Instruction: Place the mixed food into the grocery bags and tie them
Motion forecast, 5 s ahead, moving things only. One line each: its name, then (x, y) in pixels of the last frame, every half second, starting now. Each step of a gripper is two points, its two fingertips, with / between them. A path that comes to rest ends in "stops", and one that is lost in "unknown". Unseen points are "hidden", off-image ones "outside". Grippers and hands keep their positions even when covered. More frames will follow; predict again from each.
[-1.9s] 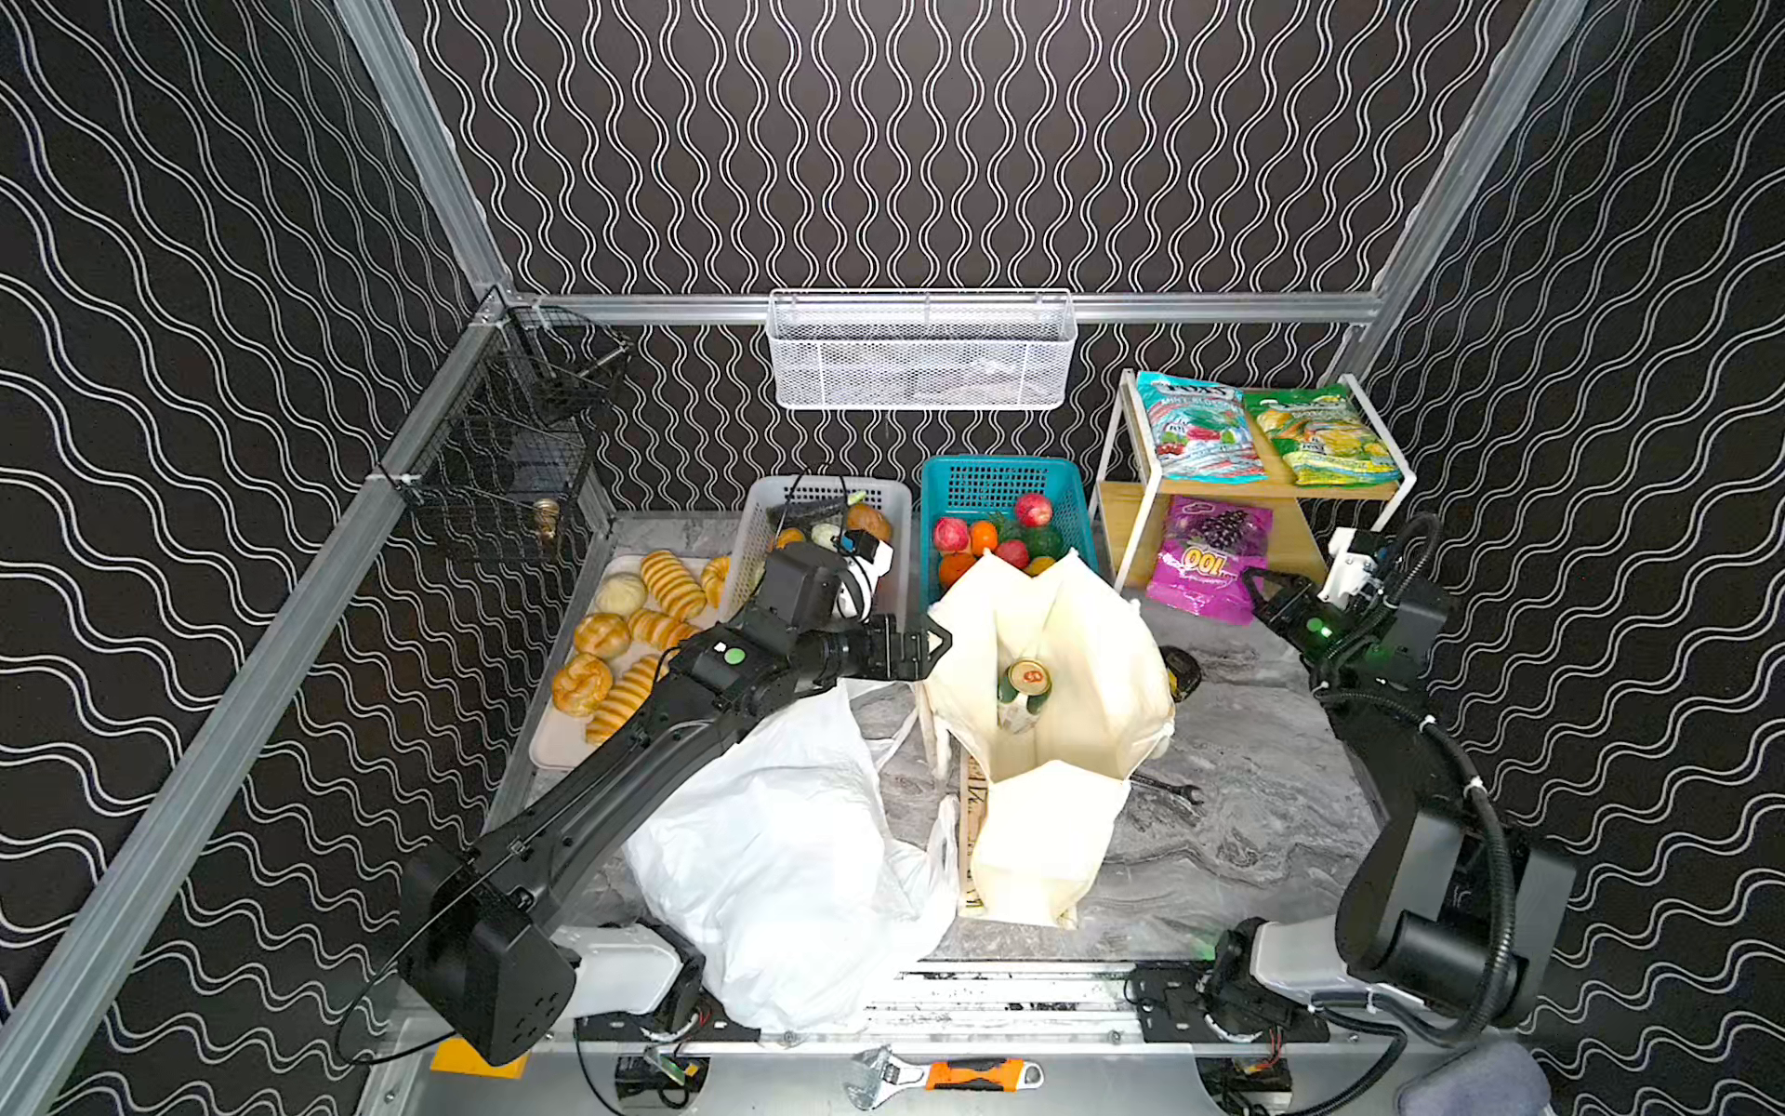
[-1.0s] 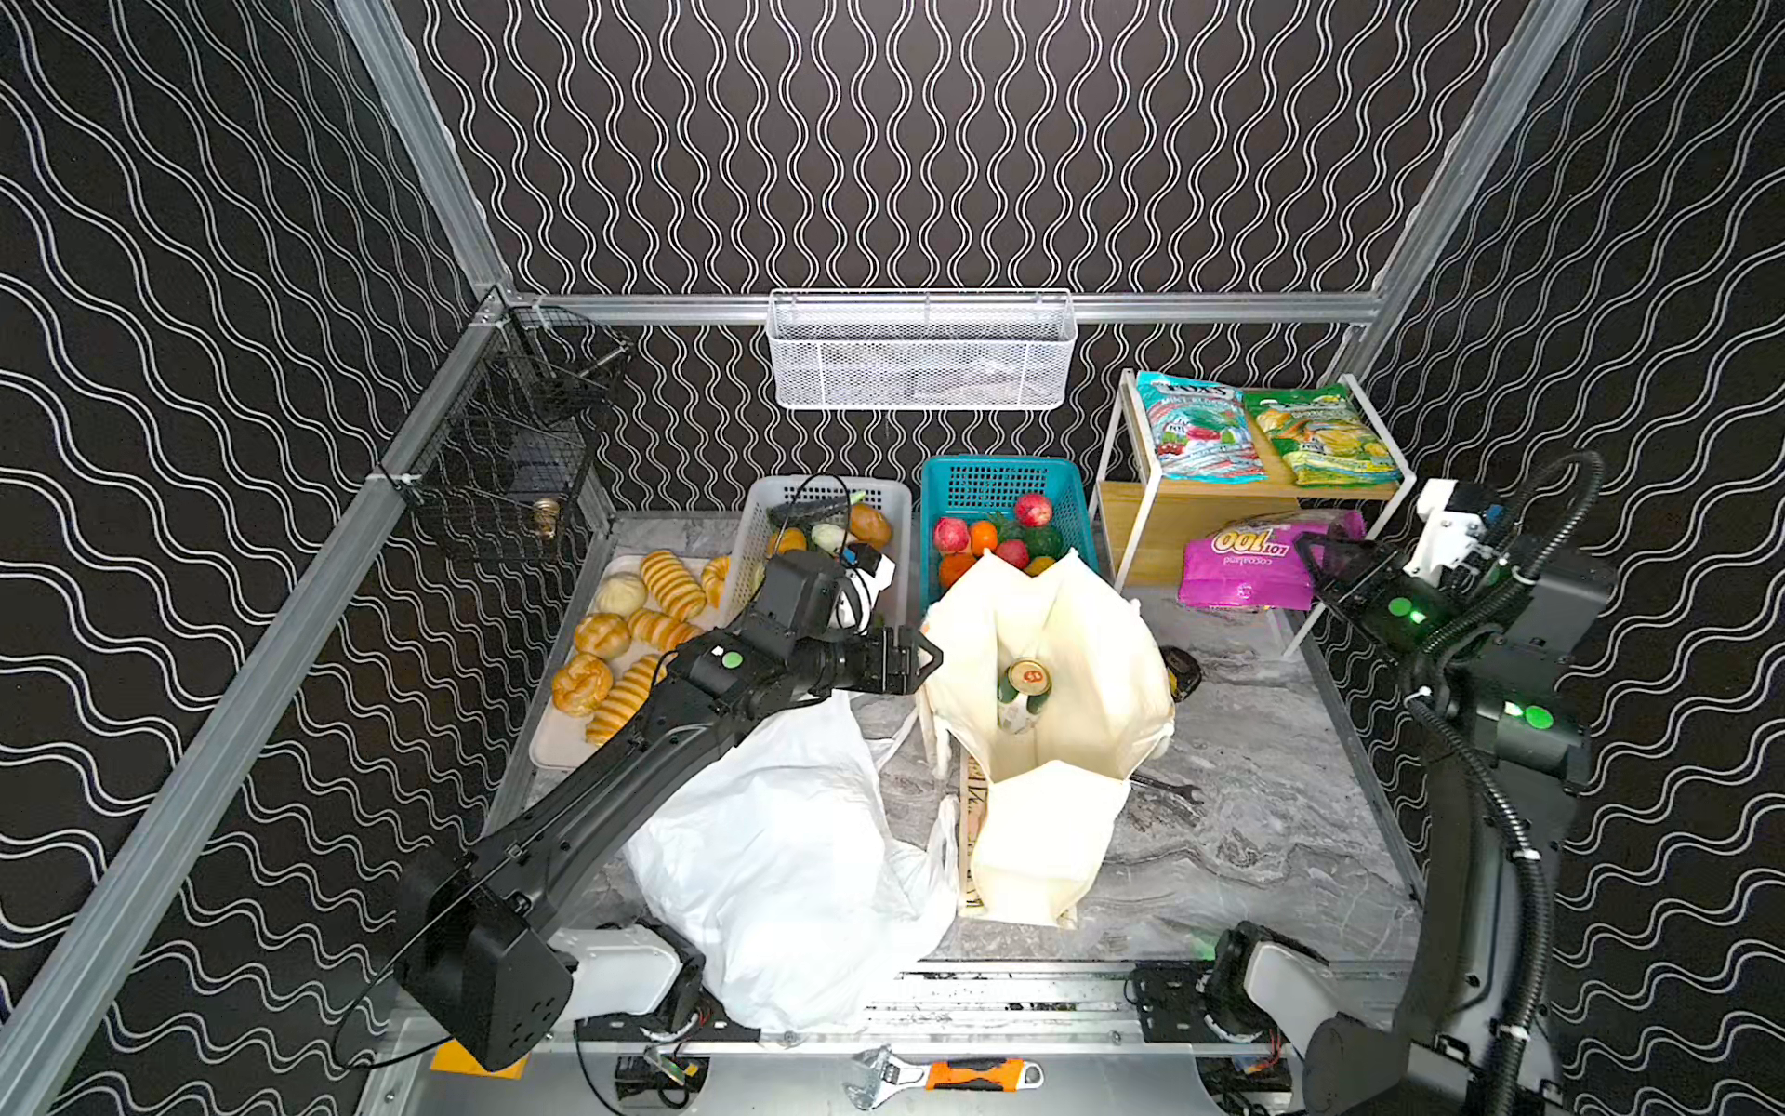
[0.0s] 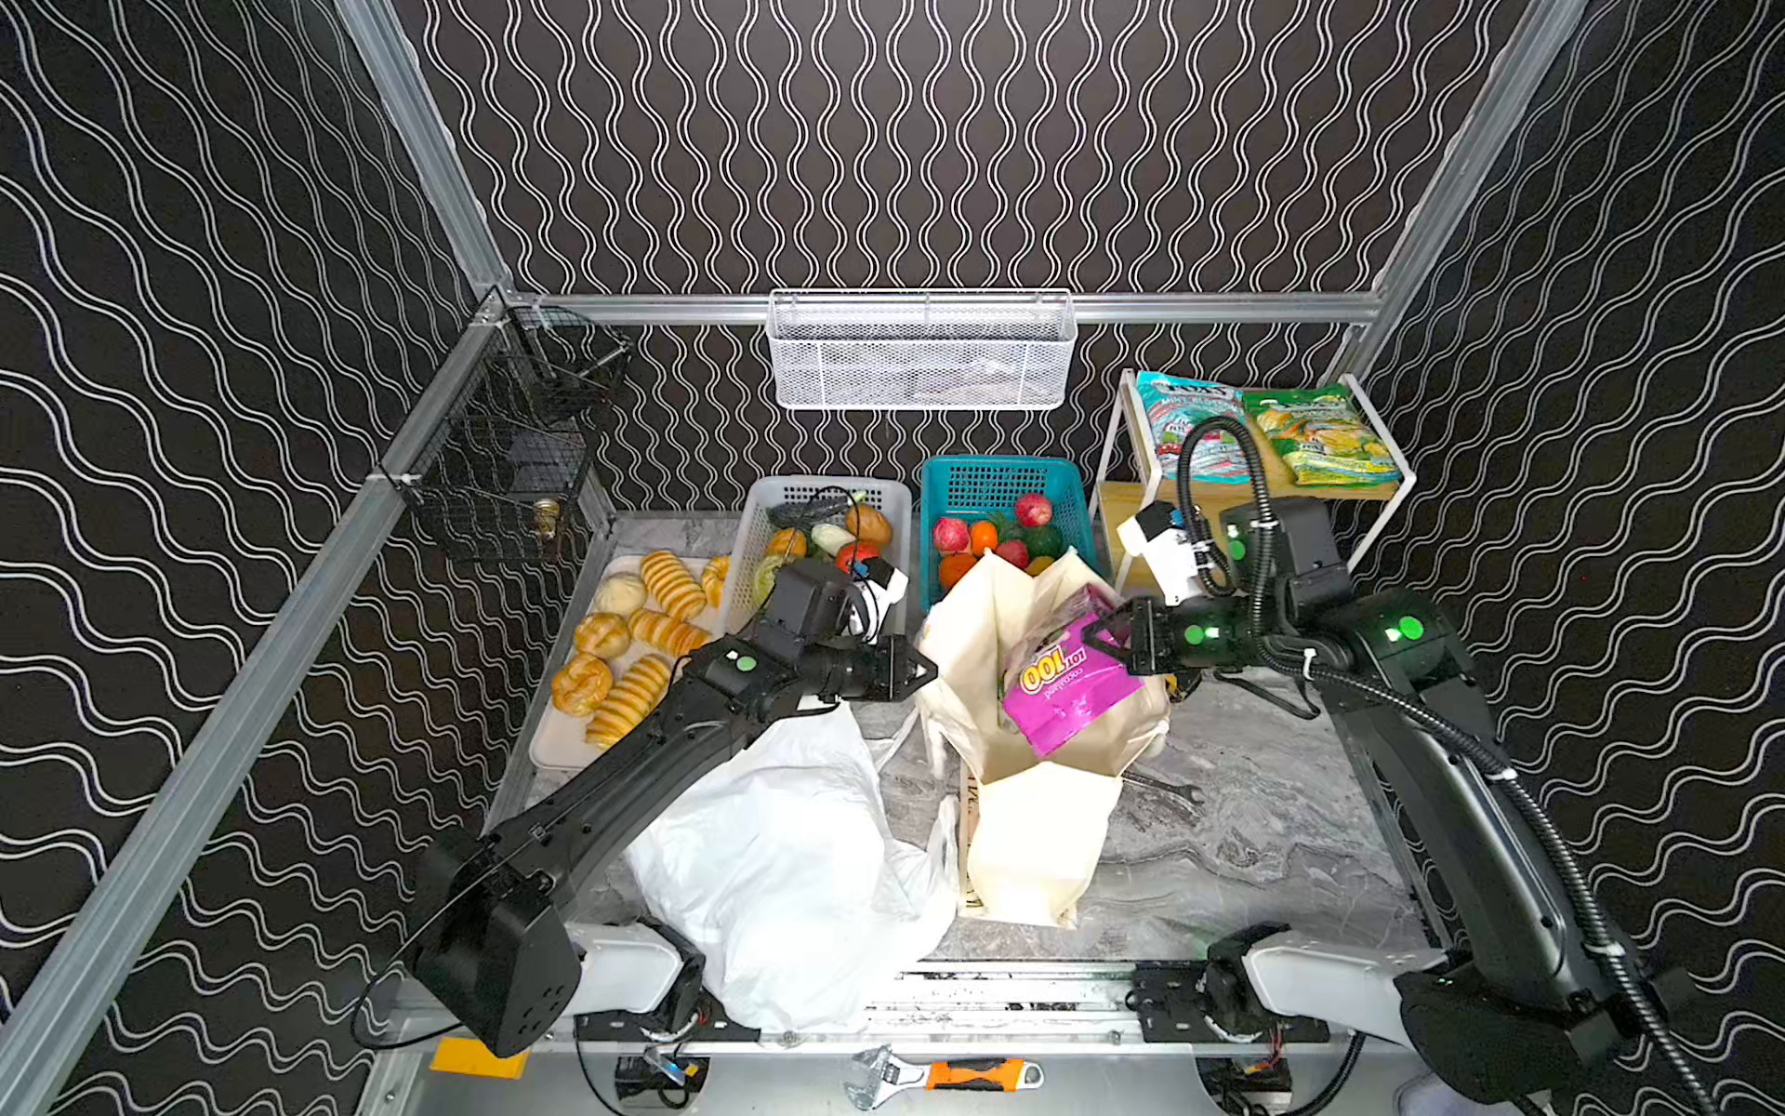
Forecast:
purple snack packet: (1071, 672) (1046, 708) (1020, 743) (1012, 753) (1015, 756) (1019, 746) stops
robot's left gripper: (929, 670)/(936, 670) (936, 664)/(937, 664) (937, 653)/(938, 653) (935, 652)/(936, 651) (933, 652)/(934, 651) (928, 651)/(930, 651) (927, 655)/(929, 655) (928, 651)/(935, 649) (911, 641)/(934, 640) stops
robot's right gripper: (1084, 636)/(1084, 636) (1017, 713)/(1018, 713) (1007, 757)/(1008, 755) (990, 762)/(1013, 740) (1123, 629)/(1183, 635) (1115, 626)/(1117, 626) (1116, 578)/(1156, 578) (1283, 457)/(1317, 481) (1259, 402)/(1289, 425) (1219, 403)/(1254, 423) (1216, 415)/(1228, 421)

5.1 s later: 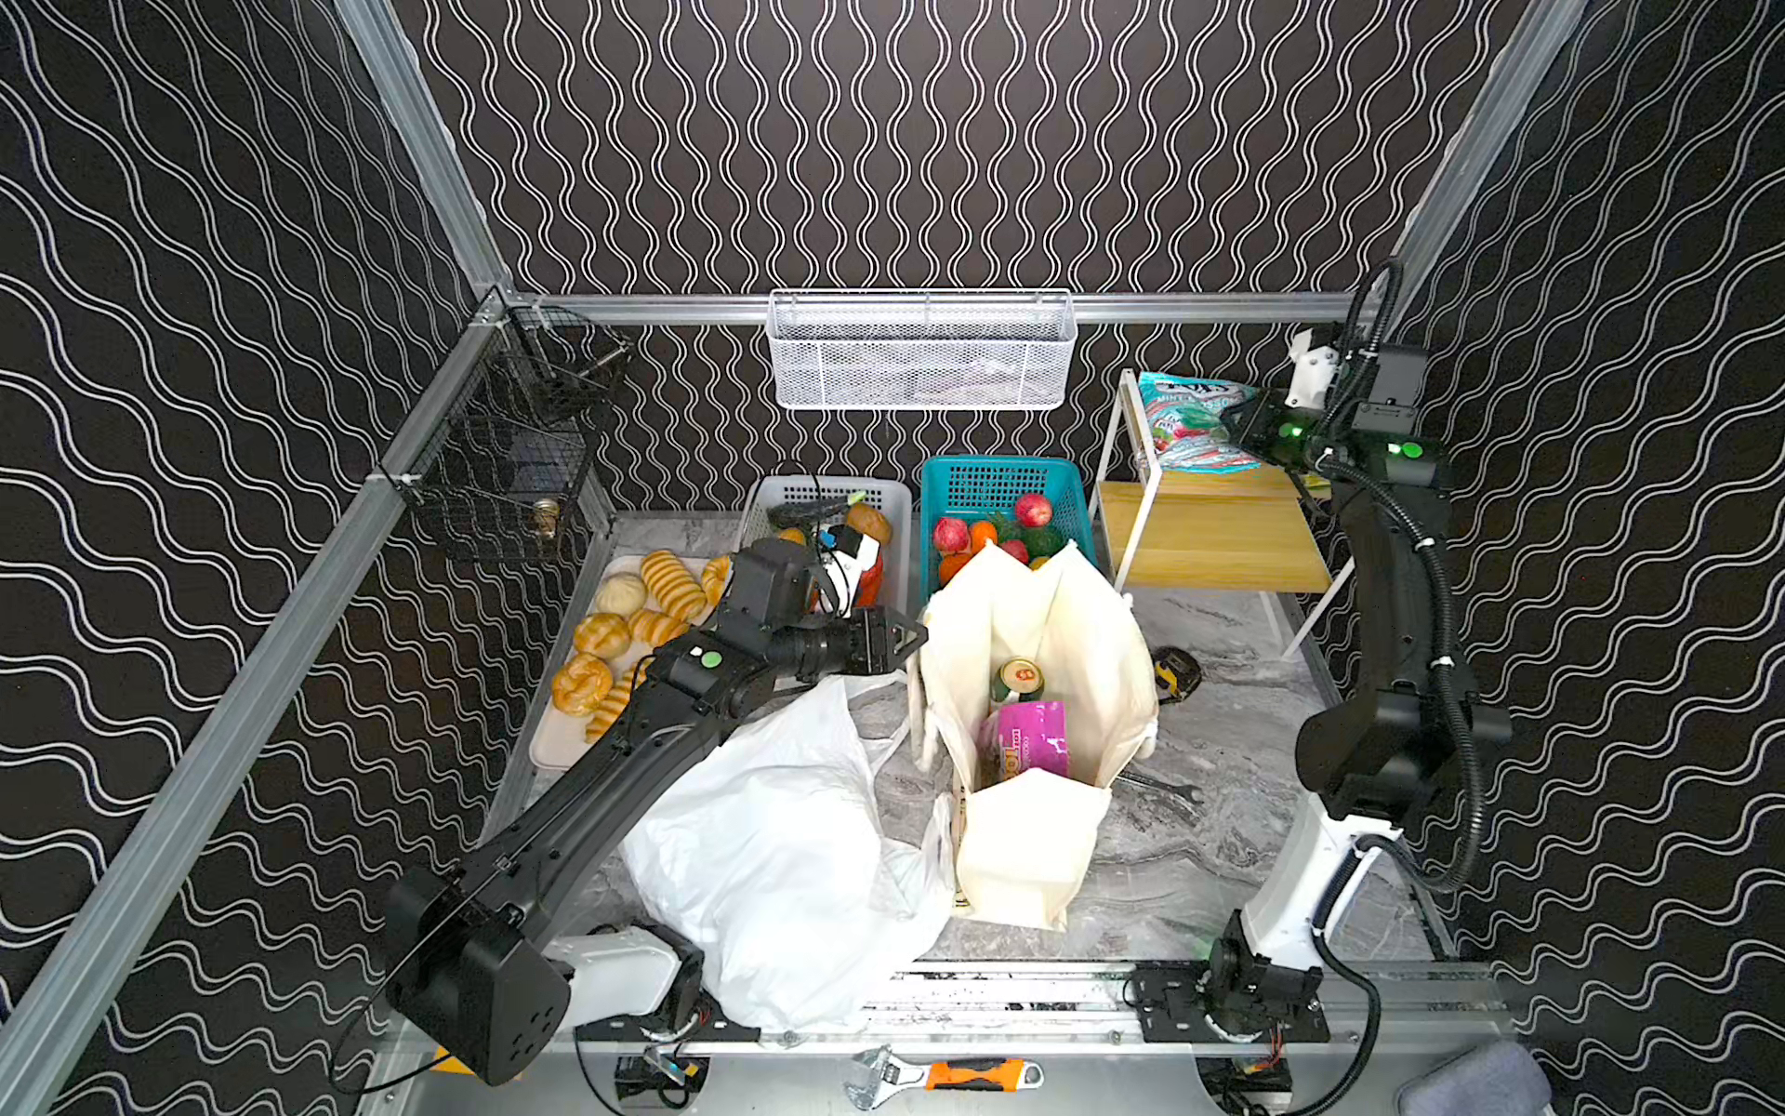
purple snack packet: (1029, 739) (1029, 739) (1029, 739) hidden (1035, 737) (1035, 737) (1033, 737) (1031, 725) (1084, 726) (1190, 744) (1262, 754)
teal snack packet: (1202, 421) (1233, 407) (1085, 552) (1039, 684) (999, 745) (983, 752) (982, 753) (988, 755) (1026, 762) hidden hidden
cream canvas tote bag: (1035, 731) (1035, 731) (1035, 731) (1021, 733) (1017, 732) (1020, 731) (1021, 729) (1039, 718) (1114, 711) (1233, 721) (1303, 730)
green drink can: (1021, 684) (1021, 684) (1021, 684) (1021, 684) (1021, 684) (1021, 684) (1021, 684) (1024, 675) (1070, 666) (1174, 679) (1243, 688)
robot's left gripper: (901, 634)/(926, 634) (896, 639)/(926, 639) (897, 653)/(929, 653) (897, 659)/(928, 655) (902, 658)/(933, 653) (907, 659)/(938, 653) (920, 666)/(937, 662) (936, 652)/(938, 652) (1019, 663)/(1020, 663) (1135, 692)/(1137, 692) (1233, 706)/(1235, 706)
robot's right gripper: (1223, 413)/(1229, 416) (1260, 379)/(1261, 379) (1114, 516)/(1115, 516) (1010, 688)/(1010, 687) (996, 744)/(1029, 725) (1125, 651)/(1187, 656) (1110, 662)/(1131, 667) (1151, 642)/(1153, 642) (1259, 622)/(1261, 622) (1395, 631)/(1396, 631) (1467, 630)/(1468, 631)

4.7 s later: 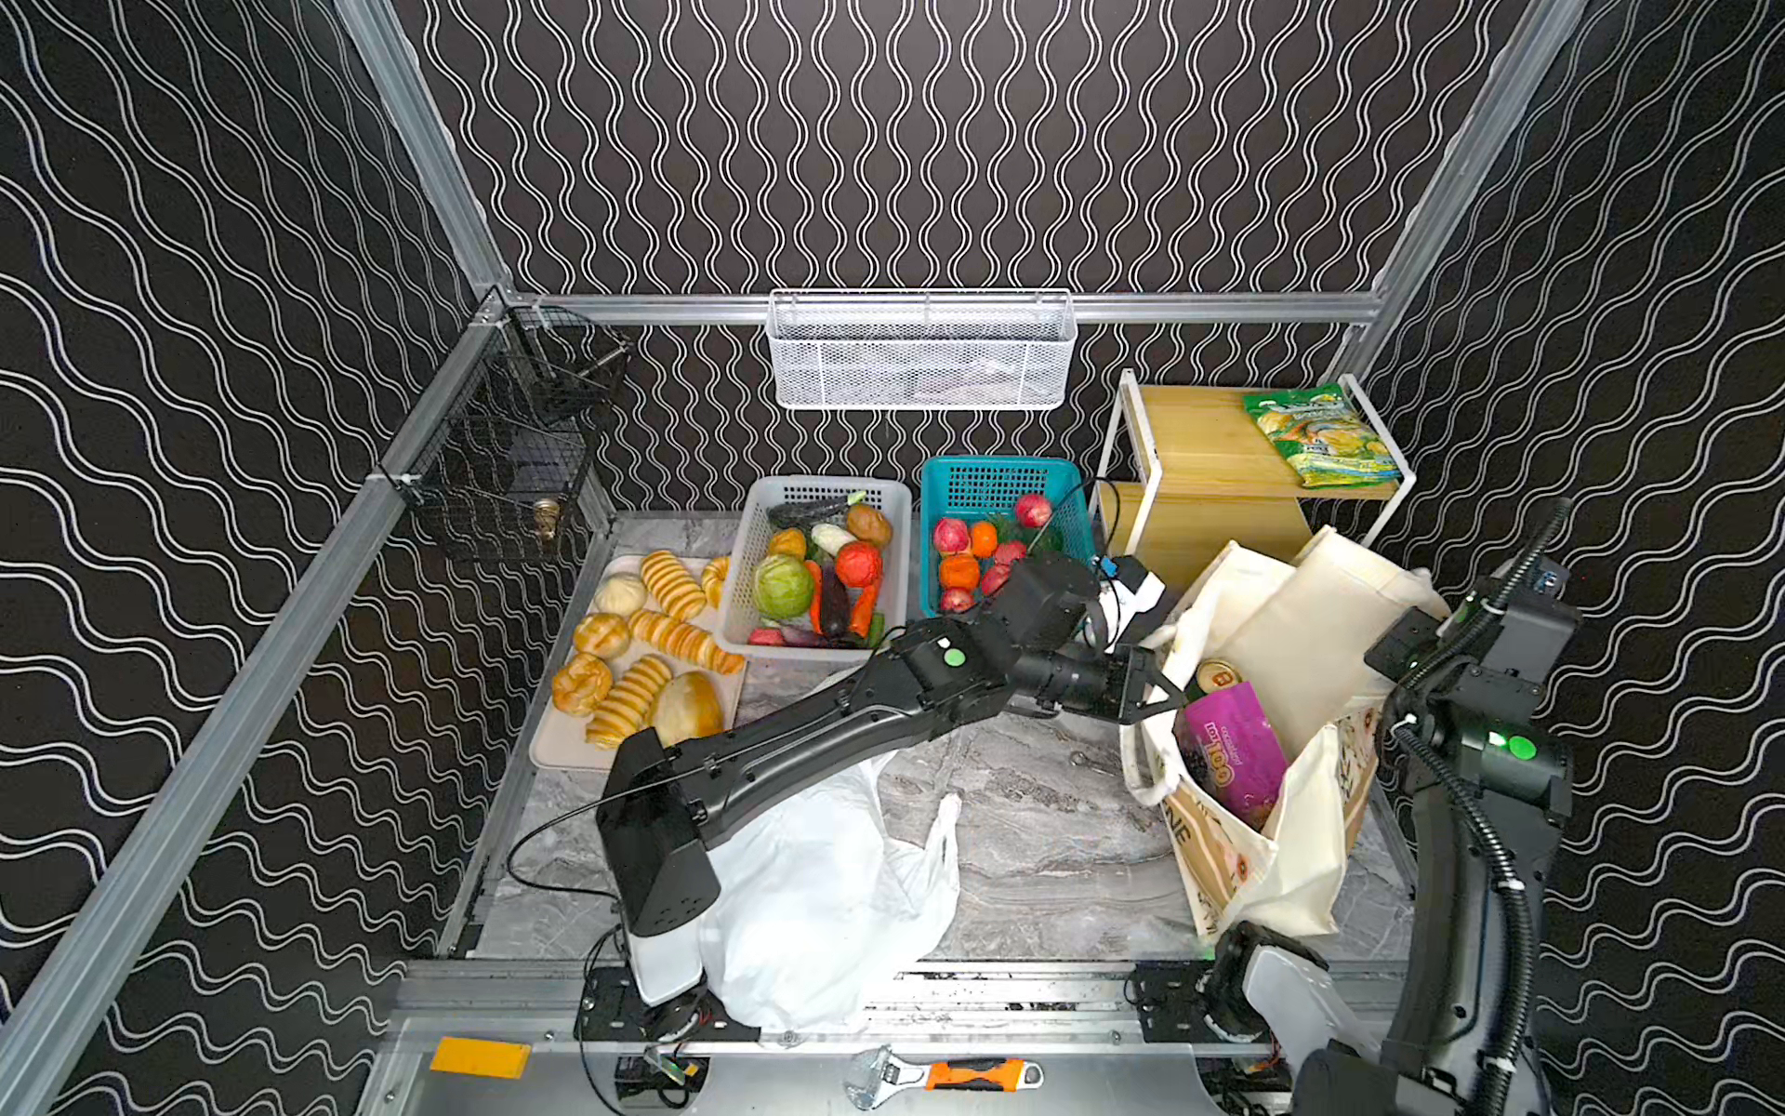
purple snack packet: (1233, 751) (1282, 756) (1330, 762) (1356, 762) (1378, 759) (1381, 759) hidden (1381, 759) stops
cream canvas tote bag: (1280, 725) (1318, 732) (1356, 739) (1358, 742) (1375, 748) (1394, 748) (1411, 748) stops
white plastic bag: (789, 857) (789, 857) (789, 857) (789, 857) (789, 857) (790, 857) (795, 862) (798, 868) (803, 876) (904, 815) (982, 762)
green drink can: (1216, 684) (1261, 691) (1305, 697) (1311, 697) hidden hidden hidden hidden hidden hidden hidden
robot's left gripper: (1181, 699)/(1184, 699) (1263, 711)/(1265, 711) (1296, 718)/(1298, 718) (1302, 714)/(1304, 715) (1298, 698)/(1349, 711) (1208, 663)/(1257, 696) (867, 693)/(924, 702) (822, 781)/(883, 797) (829, 817)/(853, 823) (908, 757)/(909, 758) (931, 728)/(933, 729)
robot's right gripper: (1437, 634)/(1438, 635) (1488, 631)/(1489, 632) (1499, 637)/(1500, 638) (1498, 601)/(1546, 634) (1451, 523)/(1507, 557) (1316, 515)/(1342, 527) (1067, 624)/(1097, 627) (977, 666)/(1021, 669) (983, 686)/(1028, 689) (1057, 684)/(1091, 701) (1070, 701)/(1089, 715)

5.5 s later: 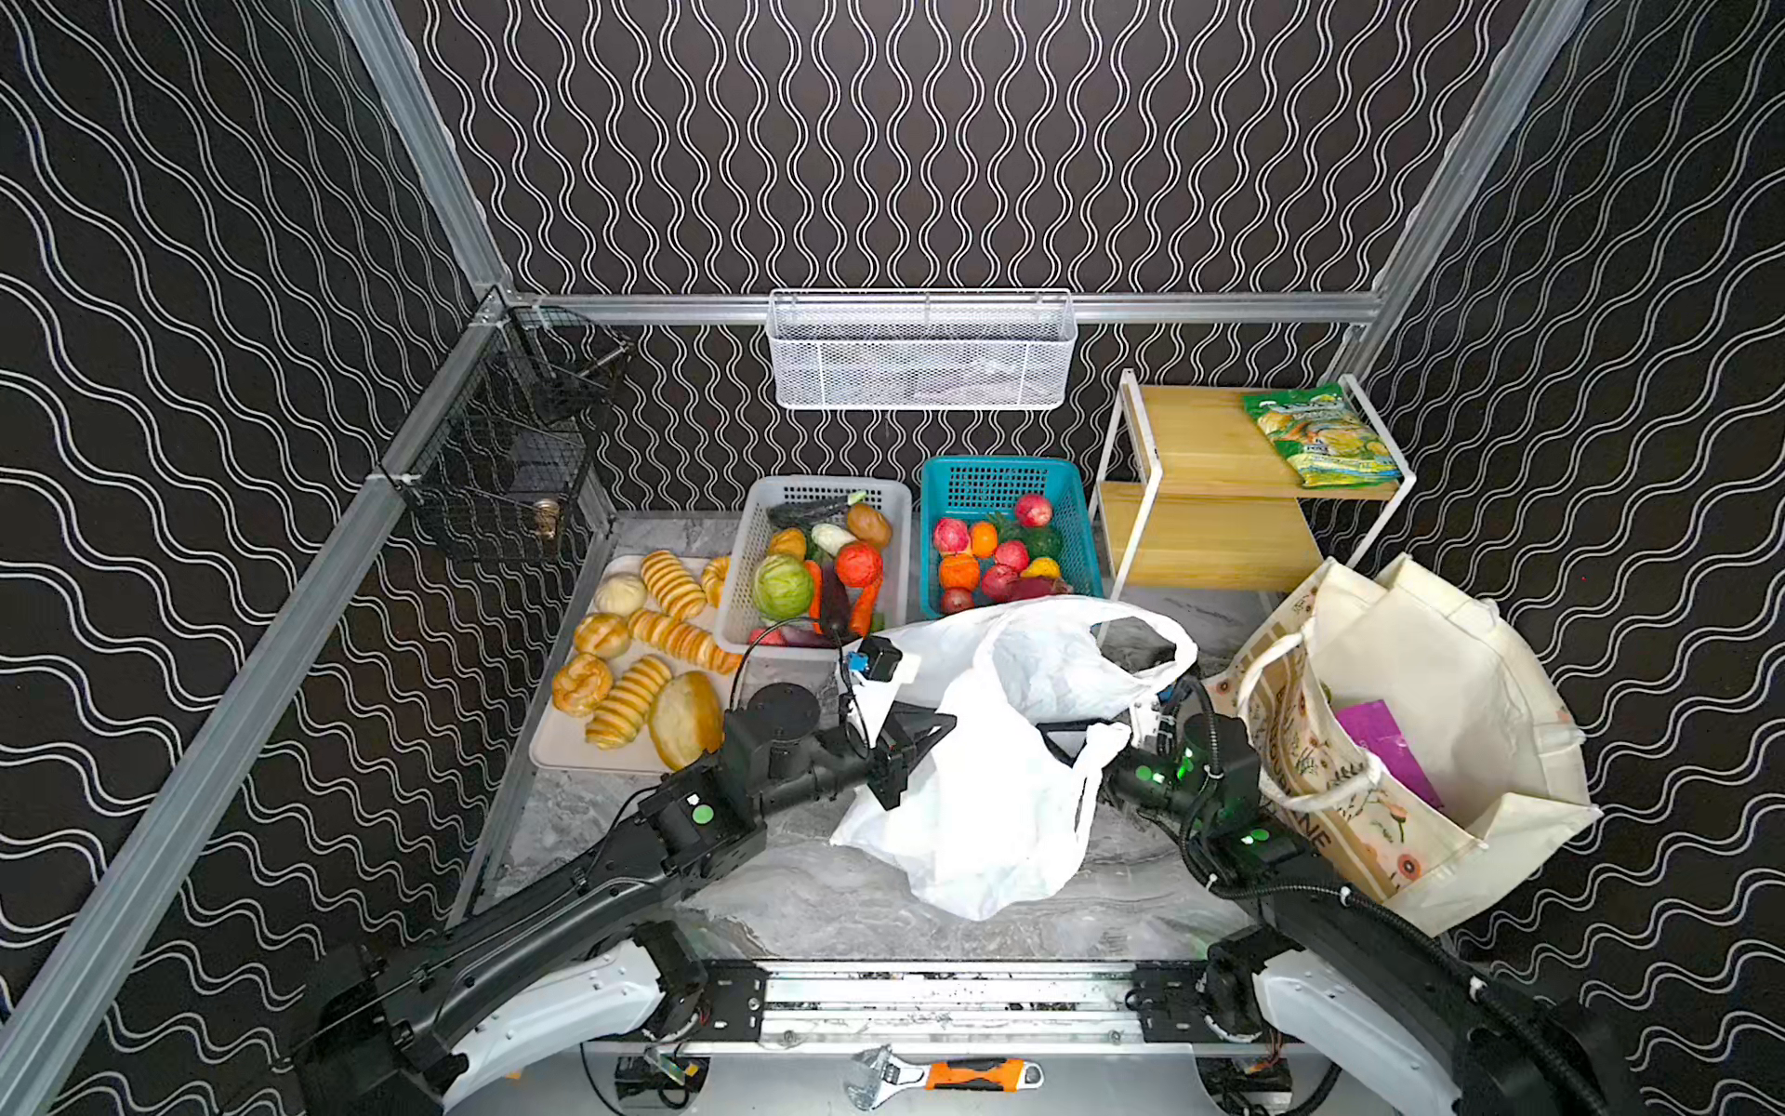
white plastic bag: (1004, 751) (1043, 742) (1035, 742) (1028, 741) (1040, 734) (1054, 731) stops
green cabbage: (781, 586) (781, 586) (781, 586) (781, 586) (781, 586) (781, 586) hidden (781, 586) (784, 576) (817, 573) (961, 656)
robot's left gripper: (955, 720)/(955, 721) (898, 656)/(951, 688) (969, 705)/(1016, 750) (944, 775)/(994, 802) (903, 785)/(906, 786) (881, 714)/(939, 737) (828, 612)/(883, 612) (768, 567)/(831, 569) (760, 582)/(811, 584) (774, 543)/(812, 546) (989, 690)/(1005, 719)
robot's right gripper: (1036, 729)/(1046, 745) (1075, 666)/(1075, 666) (1092, 664)/(1092, 664) (1104, 660)/(1104, 660) (1149, 661)/(1149, 661) (1125, 653)/(1126, 653) (1111, 655)/(1111, 656) stops

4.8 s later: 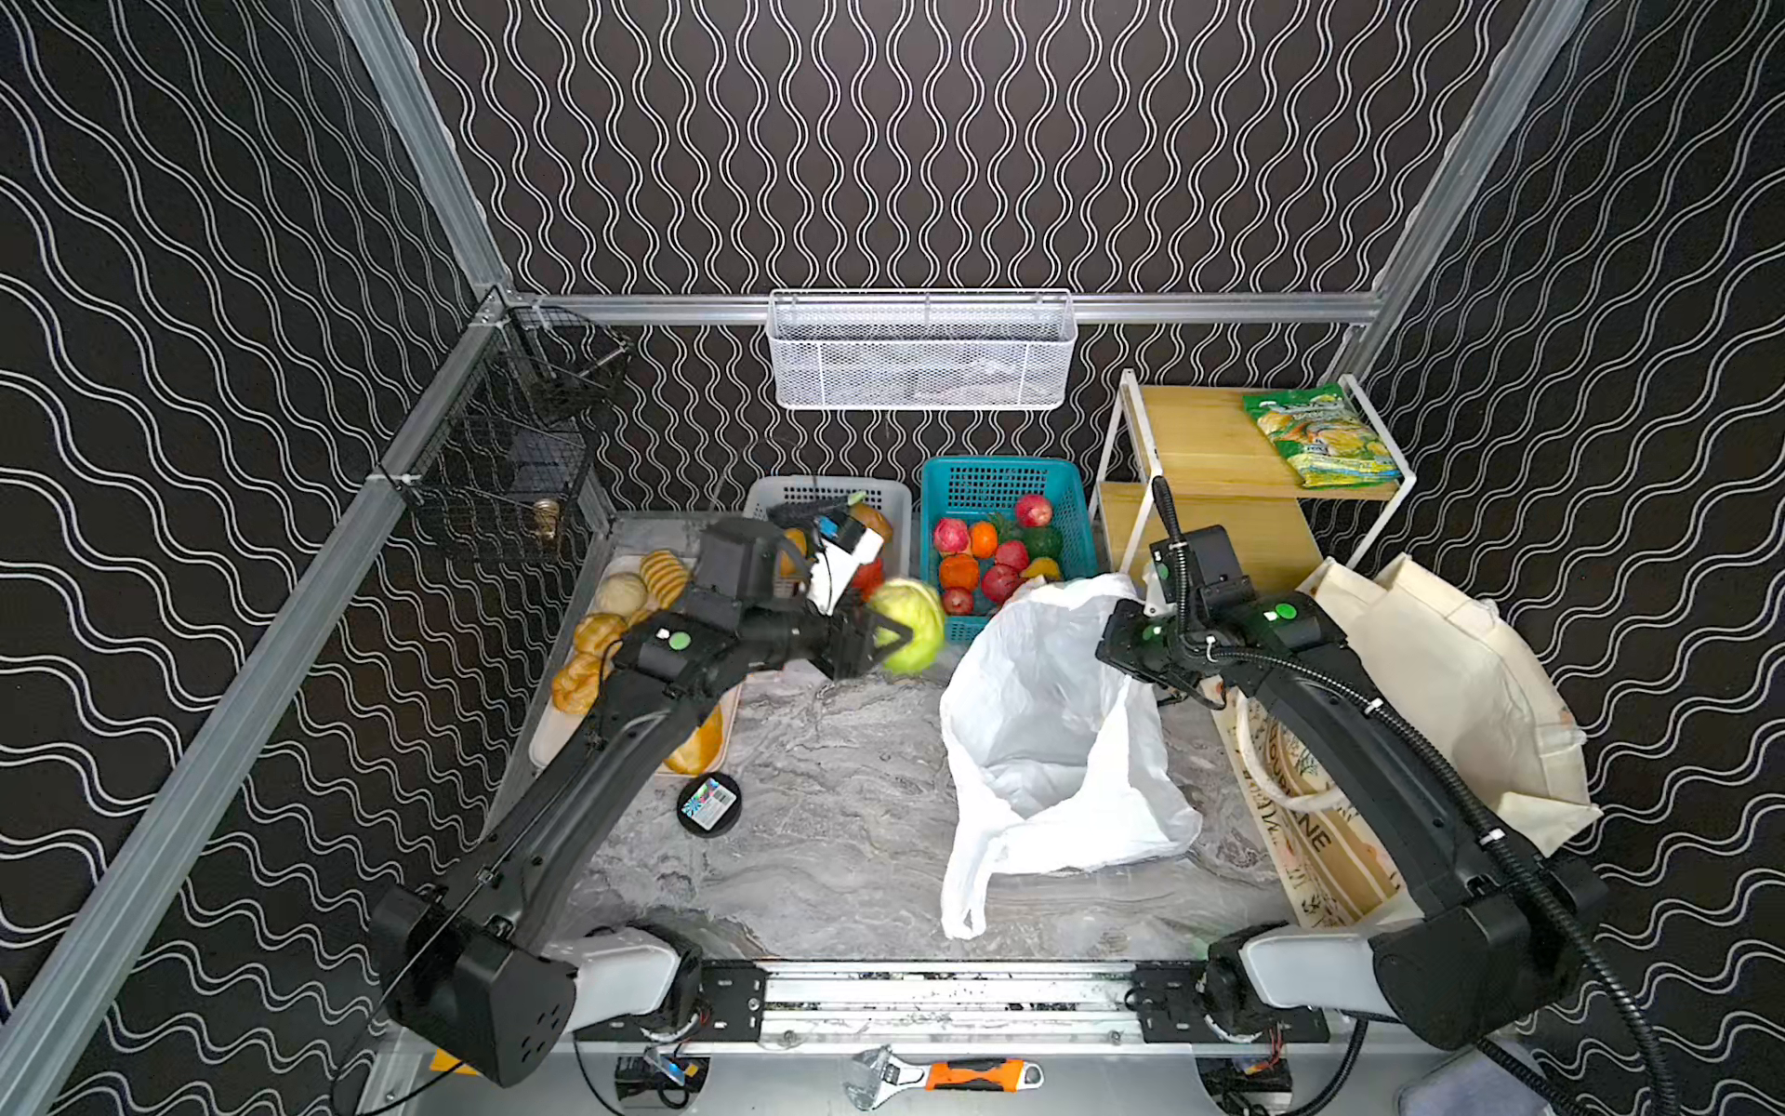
green cabbage: (901, 625) (1052, 703) (1065, 739) (1105, 778) (1090, 774) stops
red tomato: (856, 564) (856, 564) (856, 564) (856, 564) (856, 564) (856, 564) (857, 560) (860, 543) (882, 566) (932, 650) (982, 734)
robot's left gripper: (884, 616)/(911, 635) (1032, 685)/(1061, 716) (1022, 661)/(1077, 713) (959, 621)/(1016, 681) (842, 567)/(901, 574) (816, 568)/(872, 563) (824, 566)/(877, 562) (836, 559)/(872, 555) (831, 572)/(868, 571) (1031, 713)/(1056, 744) (1052, 710)/(1088, 749)

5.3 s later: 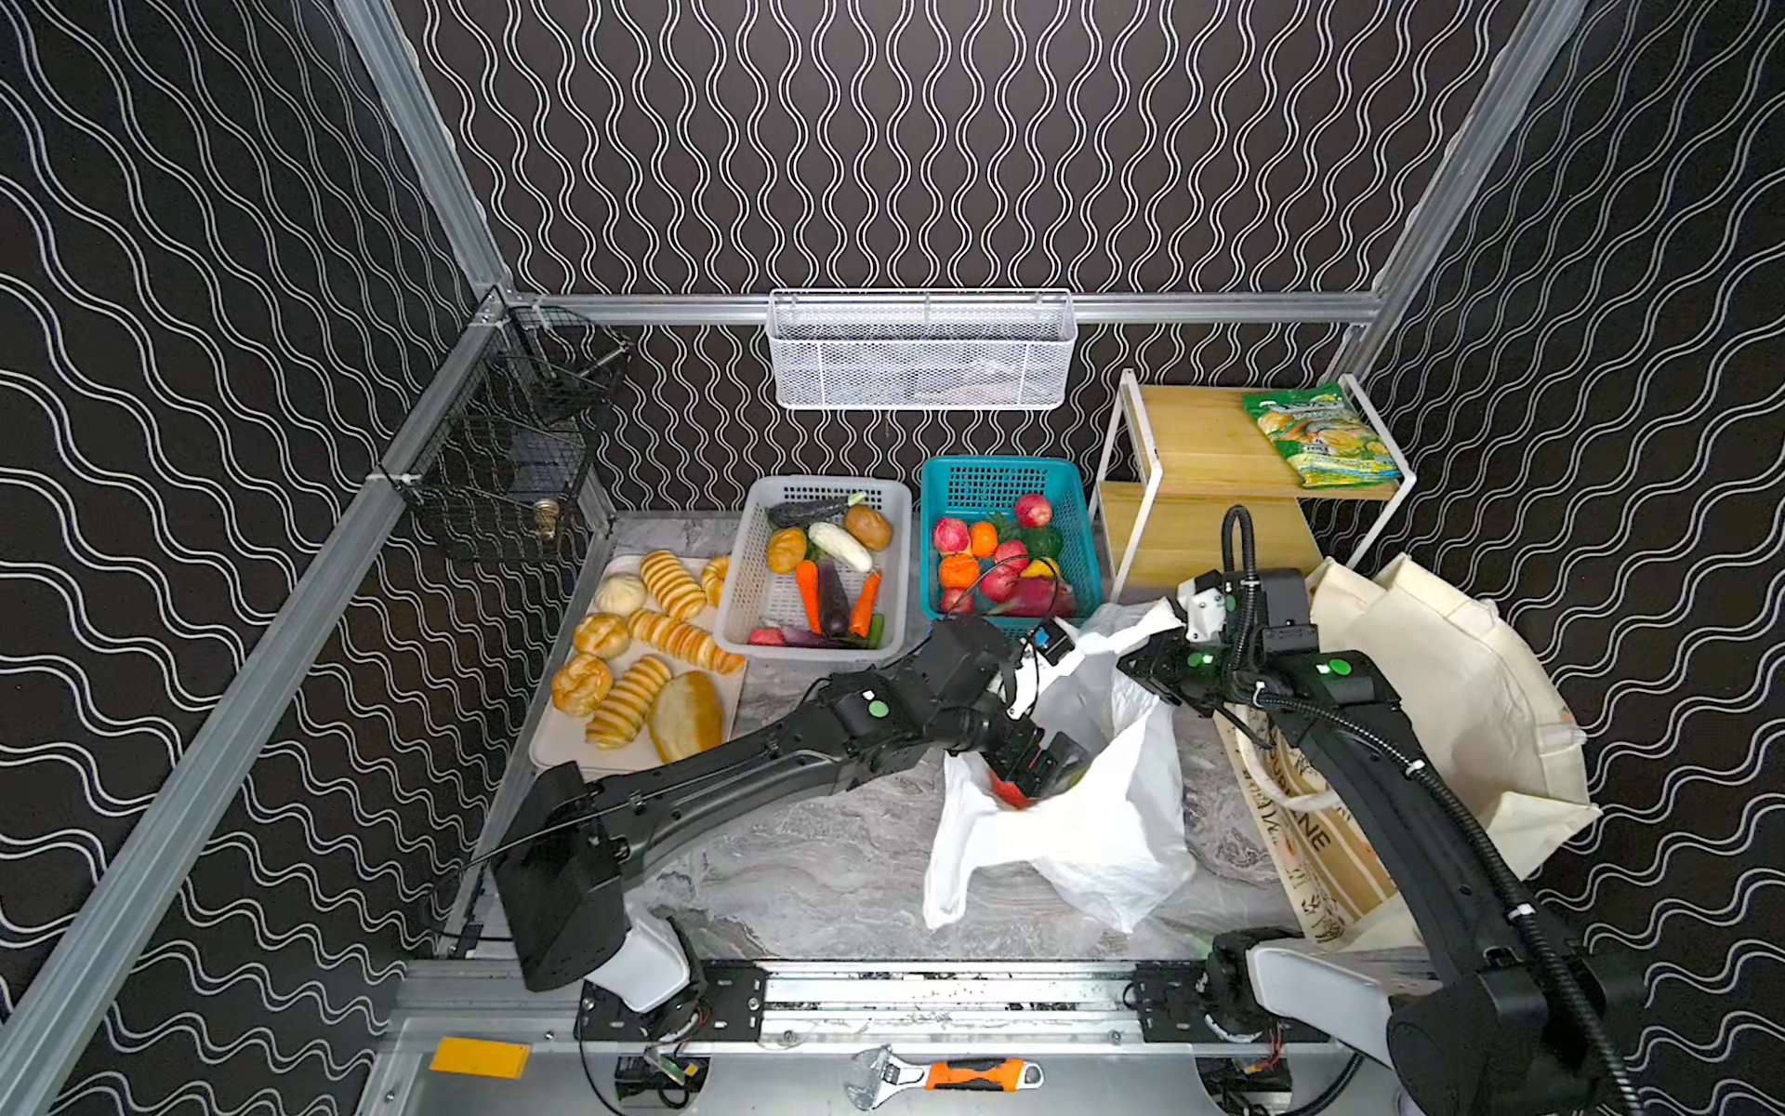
purple eggplant: (831, 597) (831, 597) (831, 597) (831, 597) (844, 581) (910, 593) (961, 655) (970, 727) (997, 723) (1034, 694) (1063, 686)
robot's left gripper: (1037, 704)/(1088, 761) (936, 647)/(981, 685) (815, 615)/(864, 607) (818, 626)/(858, 621) (813, 616)/(839, 614) (880, 610)/(900, 619) (874, 685)/(892, 701) (881, 779)/(892, 801) (948, 733)/(961, 752) (976, 702)/(996, 715) (1021, 686)/(1052, 703)

